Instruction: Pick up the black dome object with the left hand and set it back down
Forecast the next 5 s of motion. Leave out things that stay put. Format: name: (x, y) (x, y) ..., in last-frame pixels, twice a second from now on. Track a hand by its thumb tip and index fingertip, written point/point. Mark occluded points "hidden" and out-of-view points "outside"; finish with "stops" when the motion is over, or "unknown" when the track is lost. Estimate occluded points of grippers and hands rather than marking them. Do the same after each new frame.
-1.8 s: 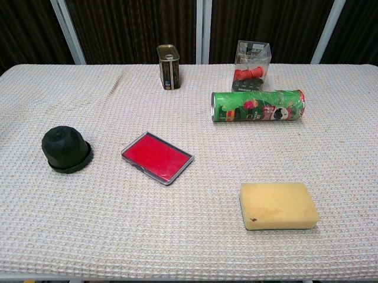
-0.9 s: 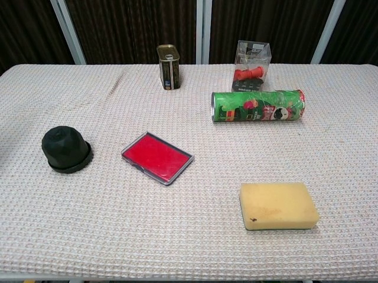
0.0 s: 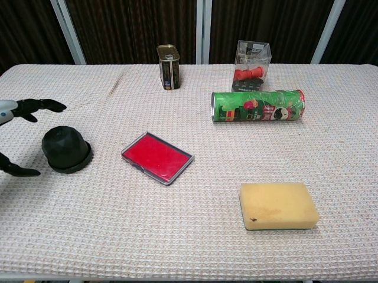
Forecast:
black dome cover: (65, 147) (65, 147) (65, 147) (65, 147) (65, 146) (67, 144) (67, 140) (62, 128) (45, 58) (40, 34) (54, 58)
black round base tray: (71, 156) (71, 156) (71, 156) (71, 156) (71, 155) (72, 154) (72, 150) (69, 138) (53, 71) (47, 48) (60, 72)
left robot hand: (40, 173)/(66, 107) (55, 175)/(80, 113) (60, 177)/(83, 117) (63, 175)/(85, 118) (63, 173)/(84, 119) (66, 171)/(86, 119) (67, 167)/(83, 127) (64, 156)/(79, 115) (50, 92)/(66, 46) (45, 68)/(60, 21) (56, 91)/(71, 43)

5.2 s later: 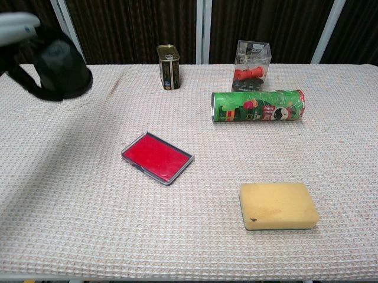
black dome cover: (61, 66) (77, 87) (89, 84) (93, 95) (85, 76) (127, 96) (137, 95) (142, 91) (124, 74) (142, 79) (123, 68)
black round base tray: (67, 80) (81, 99) (92, 96) (96, 107) (88, 87) (131, 108) (140, 107) (145, 103) (127, 86) (144, 91) (125, 79)
left robot hand: (61, 98)/(77, 50) (74, 116)/(91, 67) (85, 111)/(103, 67) (89, 122)/(106, 78) (82, 103)/(98, 59) (123, 125)/(142, 76) (133, 124)/(152, 77) (137, 121)/(157, 72) (119, 103)/(138, 55) (135, 109)/(158, 59) (118, 94)/(137, 49)

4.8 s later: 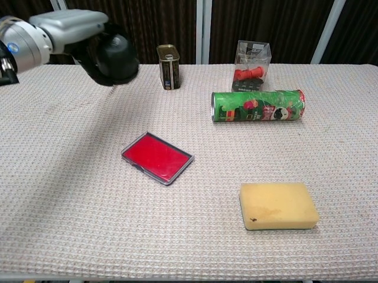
black dome cover: (116, 57) (134, 83) (105, 79) (90, 94) (79, 108) (80, 115) (81, 118) (81, 119) (80, 112) (60, 101) (49, 103)
black round base tray: (118, 68) (136, 95) (107, 91) (93, 105) (82, 118) (83, 125) (85, 129) stops
left robot hand: (112, 83)/(130, 40) (127, 111)/(147, 62) (99, 105)/(116, 61) (87, 119)/(101, 78) (77, 131)/(90, 93) (79, 137)/(93, 101) (79, 138)/(95, 102) (79, 133)/(95, 99) (78, 123)/(92, 93) (60, 111)/(70, 82) (55, 107)/(60, 77)

